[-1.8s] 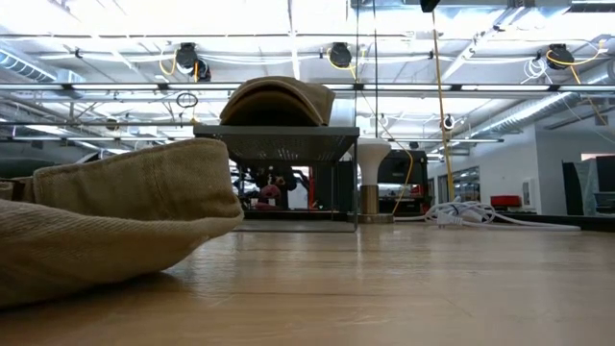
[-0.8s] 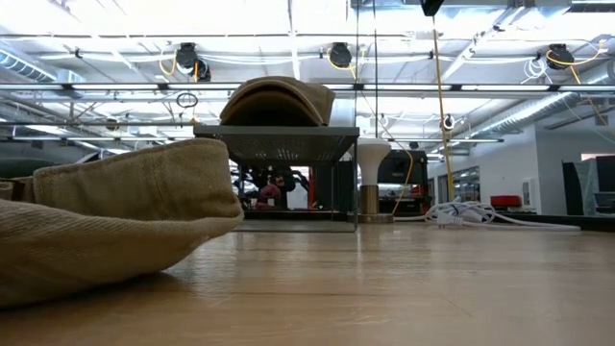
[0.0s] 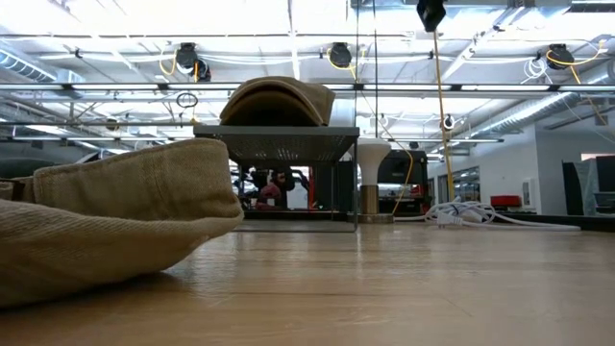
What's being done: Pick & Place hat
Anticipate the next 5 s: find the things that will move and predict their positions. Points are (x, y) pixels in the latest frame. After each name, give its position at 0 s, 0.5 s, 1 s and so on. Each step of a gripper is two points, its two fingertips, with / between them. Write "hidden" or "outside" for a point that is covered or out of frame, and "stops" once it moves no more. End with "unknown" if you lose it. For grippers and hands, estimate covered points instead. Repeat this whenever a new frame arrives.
tan baseball cap: (108, 221) (108, 221) (108, 221) (108, 221) (116, 220) (126, 220) (149, 153) (199, 36) (247, 11) (283, 4) hidden
robot's left gripper: outside outside outside outside outside outside (33, 64)/(37, 63) outside outside outside outside
robot's right gripper: outside outside/(392, 6) outside/(391, 6) outside/(393, 4) outside/(393, 4) outside/(393, 5) outside outside outside outside outside

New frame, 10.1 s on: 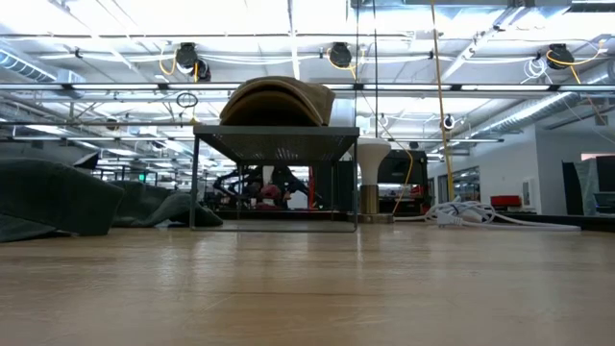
tan baseball cap: hidden hidden hidden hidden hidden hidden (298, 7) (246, 12) (215, 25) (223, 37) (268, 13)

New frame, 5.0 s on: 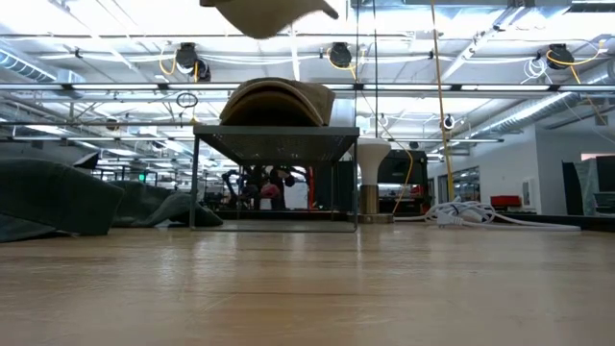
tan baseball cap: (268, 13) (265, 31) (273, 51) (273, 63) (277, 72) stops
robot's left gripper: outside outside outside (282, 28)/(282, 28) (291, 64)/(291, 64) (298, 94)/(298, 94) (298, 74)/(297, 75) (262, 32)/(260, 23) outside outside (105, 3)/outside

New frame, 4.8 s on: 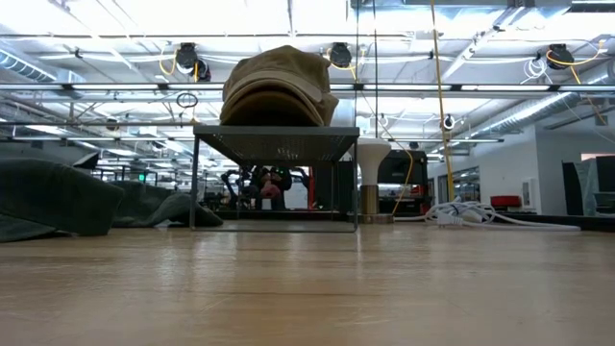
dark green baseball cap: (52, 199) (52, 199) (52, 199) (52, 199) (52, 199) (52, 199) (54, 199) (58, 201) (60, 202) (61, 184) (168, 98)
robot's left gripper: outside (62, 16)/outside outside outside outside outside outside outside outside outside outside

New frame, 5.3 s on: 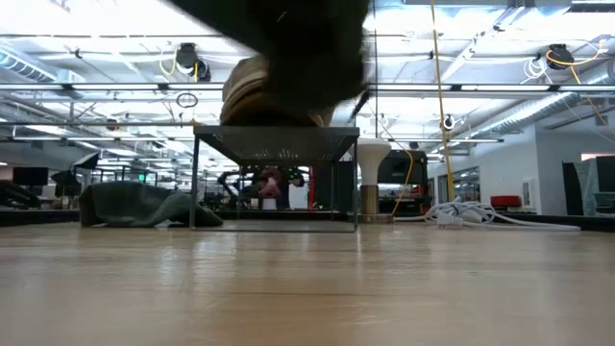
dark green baseball cap: (293, 40) hidden hidden hidden hidden hidden hidden hidden (240, 9) (333, 18) (330, 27)
robot's right gripper: outside outside outside outside outside outside outside outside outside (365, 2)/(365, 2) (358, 24)/(358, 24)

